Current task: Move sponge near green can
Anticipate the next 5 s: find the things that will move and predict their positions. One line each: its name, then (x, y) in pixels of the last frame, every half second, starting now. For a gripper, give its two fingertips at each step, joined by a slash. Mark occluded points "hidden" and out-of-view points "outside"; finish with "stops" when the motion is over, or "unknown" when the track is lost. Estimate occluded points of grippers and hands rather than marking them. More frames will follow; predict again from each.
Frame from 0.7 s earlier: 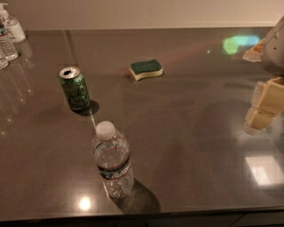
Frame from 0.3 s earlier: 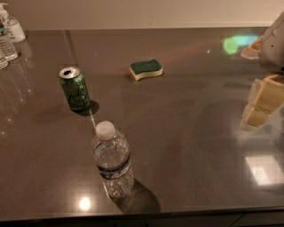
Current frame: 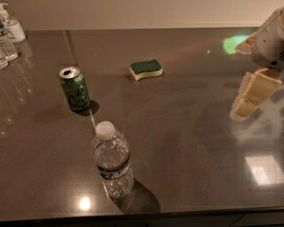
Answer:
green and yellow sponge: (146, 70) (146, 70) (146, 70) (146, 70) (146, 70) (146, 70) (146, 70) (144, 71) (143, 71) (138, 74) (130, 86)
robot gripper: (236, 117)/(237, 49) (214, 100)/(222, 45) (194, 92)/(208, 45) (175, 89)/(194, 49) (159, 86)/(179, 52) (147, 84)/(166, 57) (140, 83)/(156, 62) (140, 80)/(148, 66) (139, 78)/(145, 66) (137, 81)/(142, 68) (130, 93)/(135, 79)

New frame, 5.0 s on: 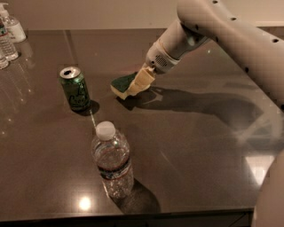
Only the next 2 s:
green and yellow sponge: (130, 86) (120, 95) (114, 99) (111, 101) (112, 105)
robot gripper: (130, 93)/(135, 79) (121, 104)/(127, 89) (116, 108)/(122, 93) (113, 111)/(121, 91) (112, 115)/(126, 86)

